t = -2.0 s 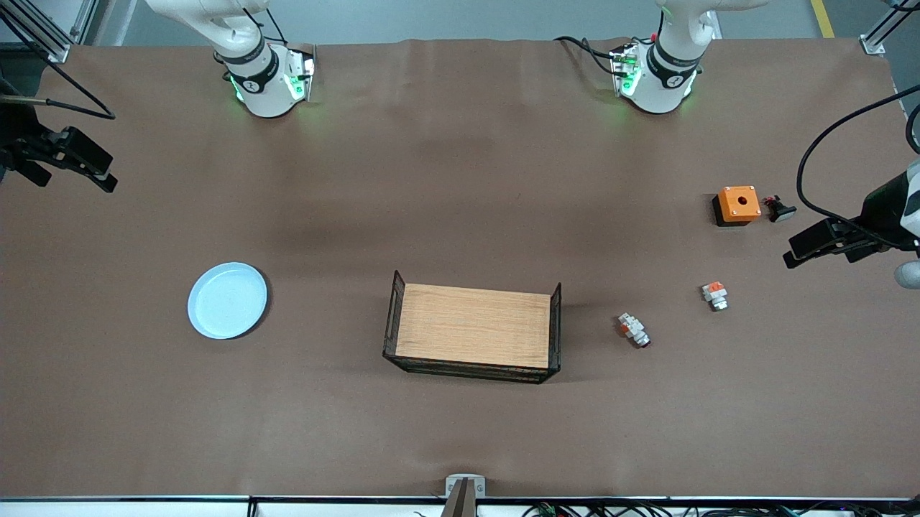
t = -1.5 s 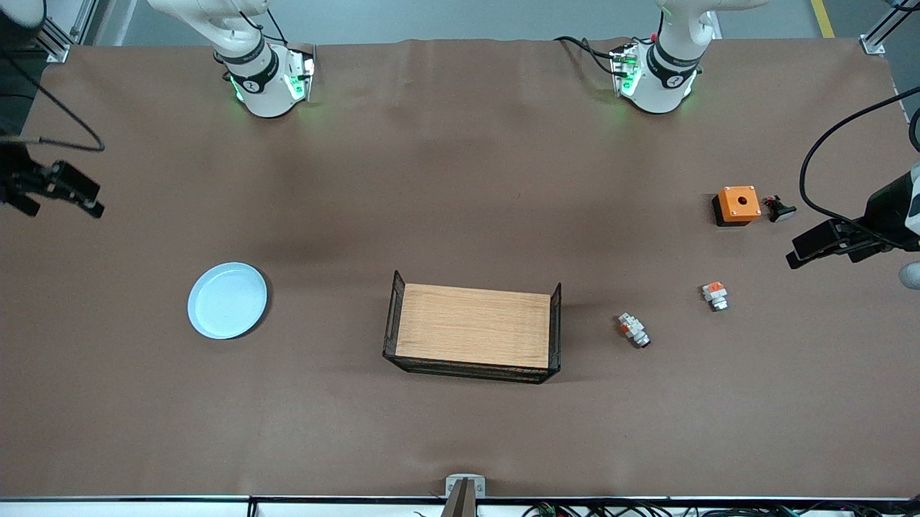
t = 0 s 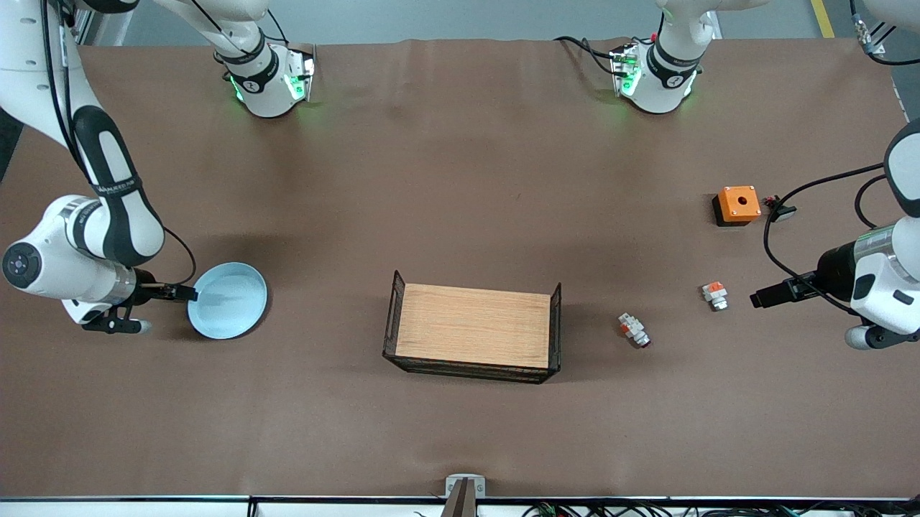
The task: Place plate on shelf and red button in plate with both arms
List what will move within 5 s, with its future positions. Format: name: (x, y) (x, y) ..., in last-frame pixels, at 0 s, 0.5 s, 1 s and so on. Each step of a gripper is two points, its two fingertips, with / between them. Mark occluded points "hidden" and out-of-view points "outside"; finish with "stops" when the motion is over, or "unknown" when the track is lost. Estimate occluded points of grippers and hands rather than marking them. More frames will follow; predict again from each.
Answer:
light blue plate: (227, 300) (227, 300) (225, 300) (229, 301) (234, 282) (253, 232) (290, 221) (332, 218) (401, 237) (436, 271) (454, 296)
red button with grey body: (634, 330) (634, 330) (634, 330) (634, 330) (634, 330) (634, 330) hidden hidden (631, 328) (641, 321) (671, 307)
robot's left gripper: (756, 302)/(800, 288) (743, 317)/(784, 300) (707, 342)/(740, 318) (664, 359)/(693, 333) (640, 365)/(668, 339) (616, 356)/(643, 331) (612, 347)/(640, 324) (614, 338)/(638, 320) (621, 334)/(631, 325) (629, 327)/(640, 320) (660, 319)/(674, 310)
robot's right gripper: (159, 294)/(192, 296) (174, 297)/(197, 298) (186, 298)/(194, 298) (194, 299)/(195, 299) (192, 276)/(193, 276) (208, 206)/(209, 206) (256, 159)/(257, 160) (313, 163)/(314, 165) (403, 181)/(403, 183) (442, 223)/(442, 224) (462, 246)/(461, 247)

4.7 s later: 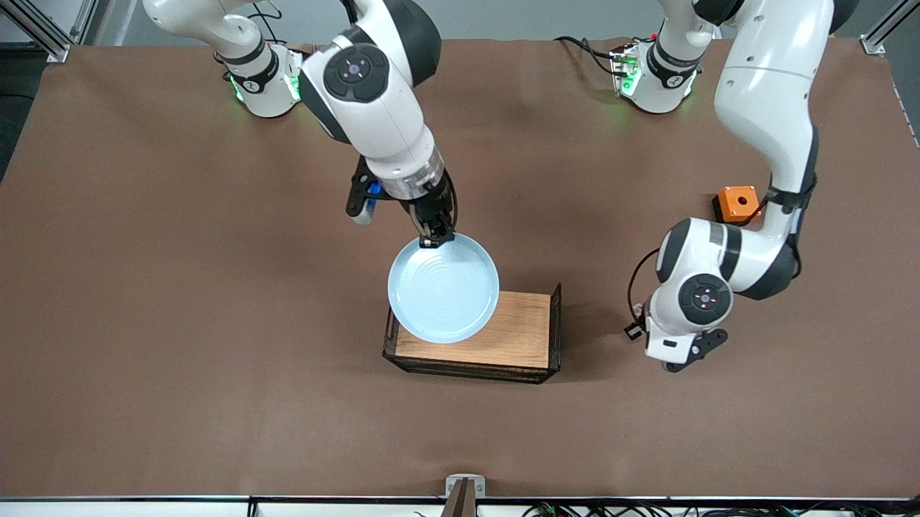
light blue plate: (443, 287) (462, 301) (466, 309) stops
red button with grey body: (647, 317) (687, 299) (707, 279) (714, 276) (700, 285) (642, 310) (584, 329) (544, 322) (505, 315) (475, 309) (470, 309)
robot's left gripper: (640, 324)/(653, 316) (678, 311)/(691, 302) (698, 289)/(713, 280) (700, 286)/(715, 276) (704, 300)/(715, 286) (645, 322)/(651, 305) (578, 353)/(581, 336) (522, 345)/(526, 330) (486, 326)/(490, 312) (463, 314)/(468, 302) (463, 317)/(469, 305)
robot's right gripper: (451, 237)/(451, 238) (468, 254)/(468, 255) (471, 262)/(471, 264) (473, 272)/(473, 273) (471, 269)/(467, 287) (467, 259)/(459, 301) (445, 215)/(446, 261) (321, 167)/(341, 214) (186, 170)/(219, 207) (112, 183)/(152, 208) (61, 192)/(112, 208)

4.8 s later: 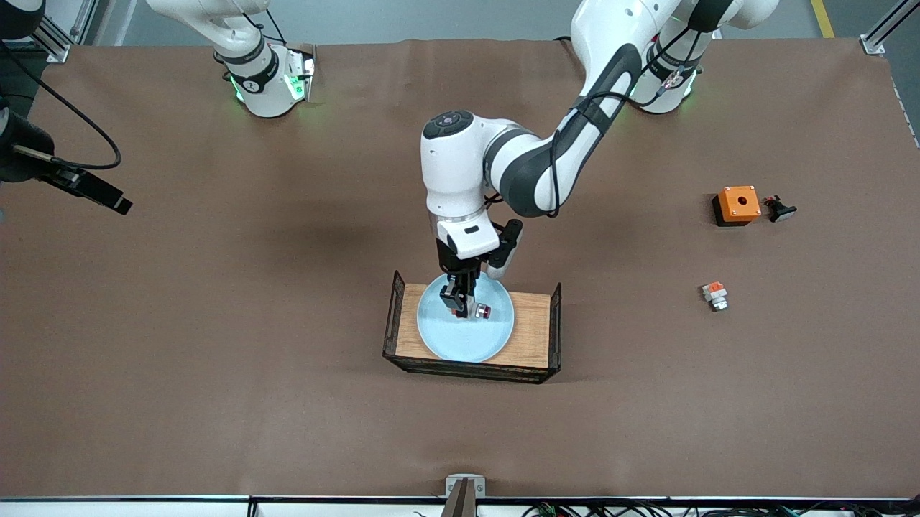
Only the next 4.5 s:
robot's left gripper: (462, 315)/(467, 303) (462, 318)/(468, 306) (459, 322)/(471, 301) (465, 318)/(489, 285) (548, 297)/(580, 260) (690, 258)/(735, 228) (803, 216)/(858, 201) (820, 184)/(881, 176) (802, 236)/(861, 229) (799, 261)/(855, 253)
robot's right gripper: (80, 189)/(126, 208) (34, 200)/(92, 210) outside/(49, 215) outside/(54, 223) stops

